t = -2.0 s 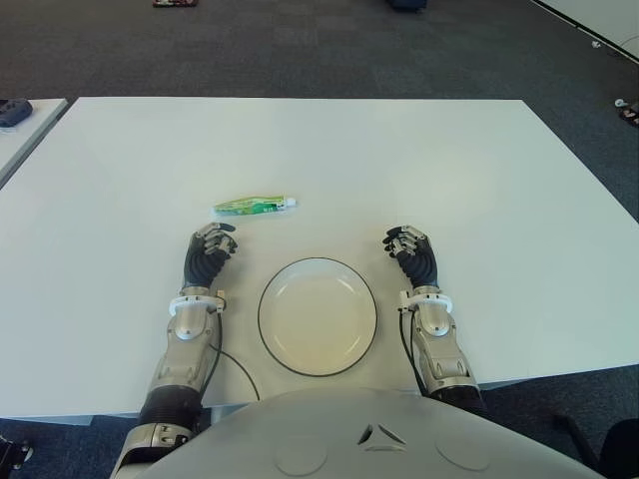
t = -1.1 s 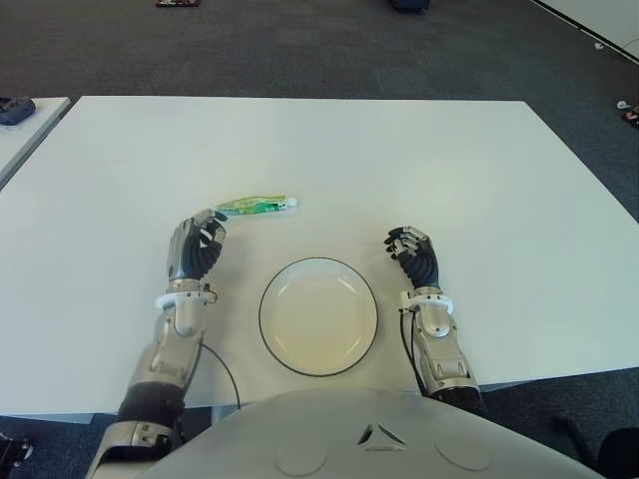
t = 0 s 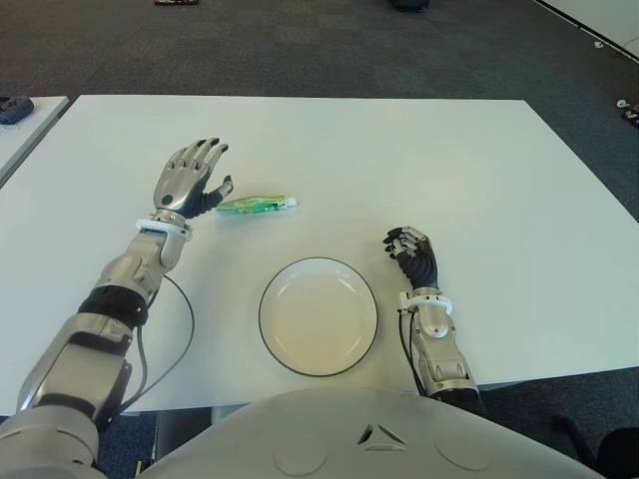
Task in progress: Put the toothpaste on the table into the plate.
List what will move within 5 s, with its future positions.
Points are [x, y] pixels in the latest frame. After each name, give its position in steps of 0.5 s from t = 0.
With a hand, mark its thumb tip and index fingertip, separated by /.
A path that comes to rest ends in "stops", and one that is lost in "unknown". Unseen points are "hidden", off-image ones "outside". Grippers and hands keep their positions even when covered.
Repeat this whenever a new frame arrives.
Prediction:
left robot hand: [229, 177]/[228, 147] [244, 197]/[248, 169] [251, 219]/[261, 193] [252, 225]/[264, 198] [254, 232]/[267, 204] [256, 232]/[269, 205] [257, 226]/[266, 202] [259, 223]/[265, 197] [261, 222]/[267, 189] [263, 221]/[268, 182] [258, 218]/[262, 185]

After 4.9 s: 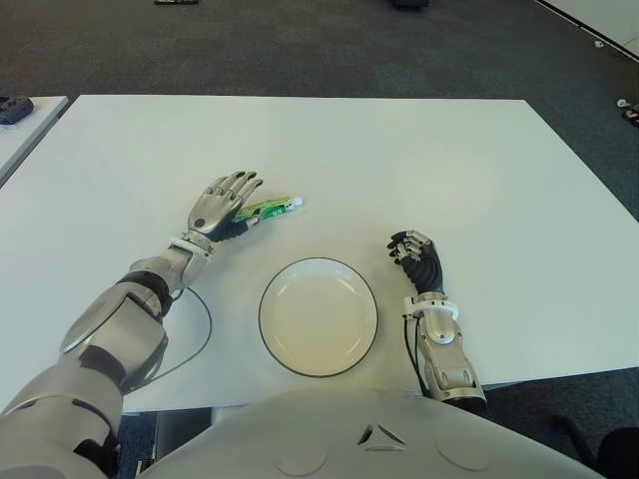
green toothpaste tube: [264, 211] [264, 210] [263, 205] [260, 201] [260, 202] [258, 204] [247, 216] [245, 219] [245, 219] [244, 220] [238, 222]
left robot hand: [259, 217]/[263, 182] [256, 222]/[258, 199] [256, 214]/[259, 194] [254, 212]/[257, 193] [254, 212]/[257, 193] [251, 208]/[254, 192] [247, 205]/[252, 193] [247, 206]/[252, 194] [249, 207]/[254, 194] [251, 209]/[256, 194] [249, 213]/[255, 195]

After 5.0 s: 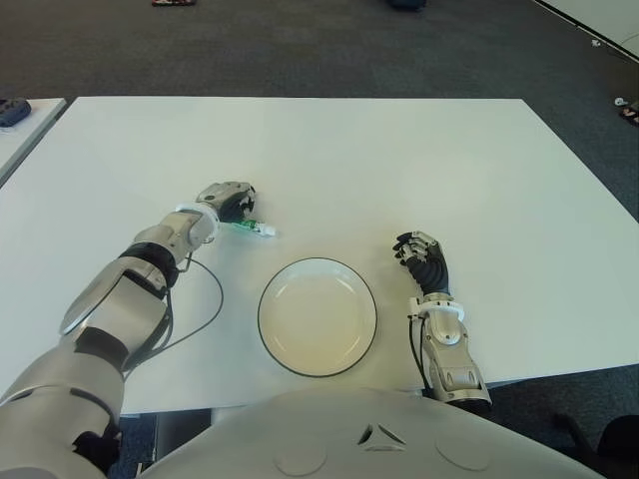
green toothpaste tube: [238, 222] [231, 234] [231, 235] [231, 235] [231, 235] [231, 235] [231, 236] [232, 237] [234, 234] [239, 227] [247, 219]
left robot hand: [249, 213]/[255, 195] [248, 214]/[254, 173] [238, 203]/[241, 157] [233, 200]/[237, 165] [230, 208]/[236, 181] [223, 222]/[231, 197] [219, 235]/[230, 209] [216, 249]/[230, 222] [217, 245]/[232, 219] [226, 233]/[238, 209] [230, 224]/[243, 202]

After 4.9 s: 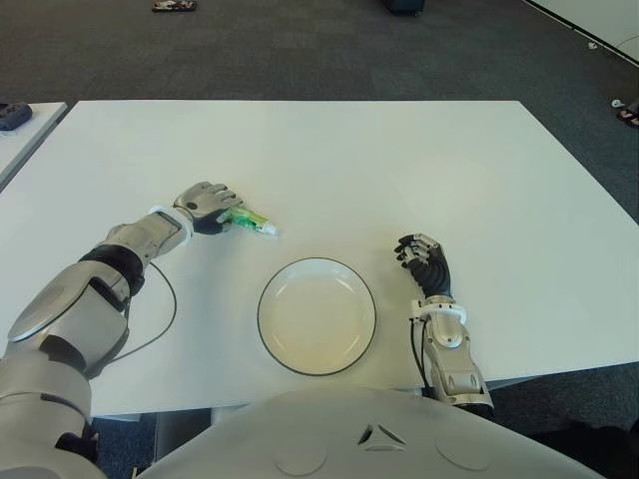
left robot hand: [230, 224]/[243, 203] [231, 224]/[243, 202] [231, 224]/[244, 204] [229, 219]/[242, 205] [227, 215]/[241, 205] [226, 211]/[240, 203] [227, 207]/[241, 201] [227, 205]/[240, 197] [228, 202]/[241, 195] [230, 186]/[244, 180] [235, 169]/[250, 165]

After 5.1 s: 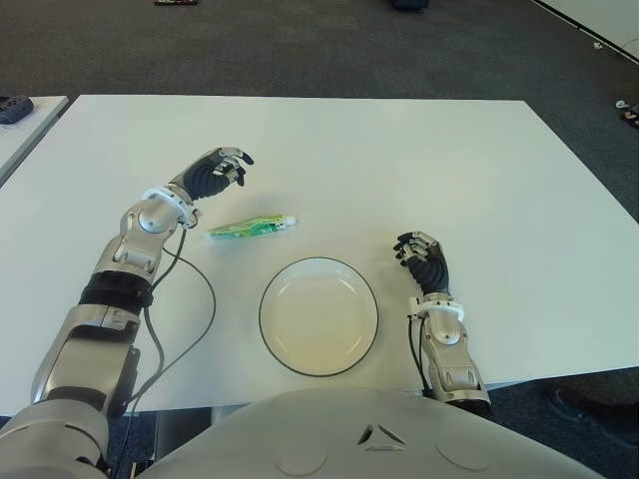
left robot hand: [238, 166]/[254, 163] [271, 177]/[275, 154] [293, 205]/[295, 175] [299, 228]/[304, 199] [294, 235]/[302, 209] [275, 239]/[286, 214] [257, 238]/[268, 212] [242, 241]/[253, 216] [235, 243]/[245, 218] [239, 243]/[249, 216] [251, 239]/[262, 210]

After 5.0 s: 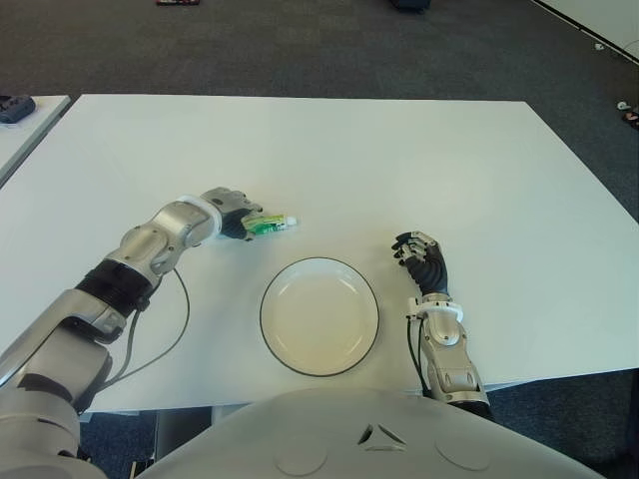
green toothpaste tube: [254, 227] [254, 227] [256, 227] [256, 227] [255, 229] [254, 230] [252, 231] [251, 232] [249, 231] [245, 221] [244, 202]
left robot hand: [253, 238]/[263, 210] [268, 234]/[276, 205] [279, 230]/[287, 203] [283, 228]/[291, 203] [281, 231]/[290, 210] [277, 230]/[288, 212] [276, 230]/[286, 212] [275, 231]/[285, 213] [273, 230]/[283, 211] [268, 220]/[277, 200] [265, 197]/[276, 173]

